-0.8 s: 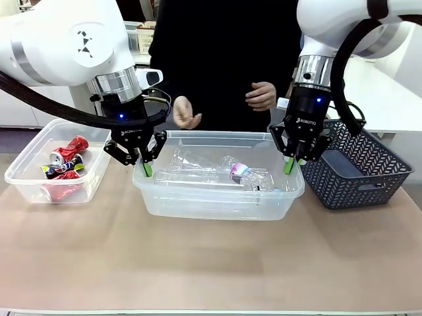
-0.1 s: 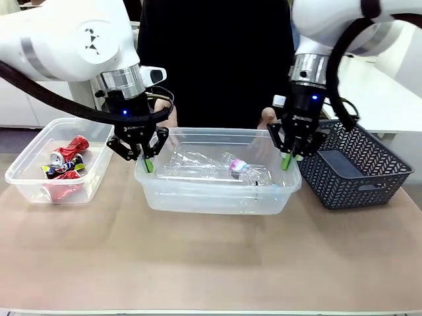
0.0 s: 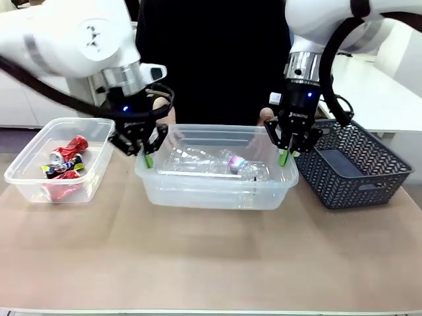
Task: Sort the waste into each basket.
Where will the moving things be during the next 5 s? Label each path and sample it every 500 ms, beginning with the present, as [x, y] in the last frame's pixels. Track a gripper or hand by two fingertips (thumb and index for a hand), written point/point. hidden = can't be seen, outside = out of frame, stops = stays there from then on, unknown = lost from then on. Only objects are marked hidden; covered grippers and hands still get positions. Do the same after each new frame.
clear plastic bin for bottles: [216, 167] [210, 151] [211, 151] [212, 151] [213, 150] [213, 148] [212, 146] [208, 141] [185, 142] [161, 146] [154, 152]
plastic bottle with pink label: [245, 167] [233, 150] [233, 151] [235, 150] [236, 148] [236, 147] [234, 145] [231, 144] [201, 150] [170, 159] [161, 167]
crumpled clear plastic bottle: [193, 160] [192, 139] [193, 141] [194, 140] [196, 140] [196, 139] [196, 137] [195, 131] [185, 131] [173, 136] [168, 141]
clear cylindrical bottle with dark ring: [207, 176] [201, 157] [202, 158] [203, 158] [205, 157] [205, 155] [204, 153] [199, 147] [174, 143] [149, 143] [142, 148]
hand on the left: [167, 109]/[175, 140] [165, 111]/[174, 136] [166, 112]/[175, 137] [167, 112]/[176, 138] [167, 111]/[176, 137] [167, 110]/[177, 135] [168, 108]/[178, 132] [163, 105]/[171, 129] [160, 105]/[165, 124] [160, 106]/[162, 121] outside
hand on the right: [266, 117]/[251, 145] [259, 115]/[242, 146] [260, 116]/[243, 147] [260, 116]/[243, 146] [260, 116]/[244, 146] [259, 115]/[243, 144] [258, 116]/[242, 143] [259, 117]/[243, 144] [230, 126]/[222, 153] [208, 137]/[209, 161] [228, 140]/[229, 157]
robot's left gripper: [150, 167]/[149, 168] [156, 147]/[154, 147] [154, 149]/[153, 149] [156, 149]/[155, 149] [169, 143]/[142, 145] [165, 116]/[138, 122] [167, 116]/[136, 125] [167, 113]/[136, 122] [167, 99]/[138, 113] [86, 24]/[85, 73] [67, 29]/[71, 77]
robot's right gripper: [284, 167]/[282, 167] [271, 153]/[269, 153] [269, 153]/[267, 153] [272, 152]/[270, 152] [282, 139]/[259, 132] [294, 124]/[270, 112] [303, 127]/[277, 112] [302, 125]/[276, 111] [310, 119]/[286, 98] [402, 80]/[411, 24] [416, 73]/outside

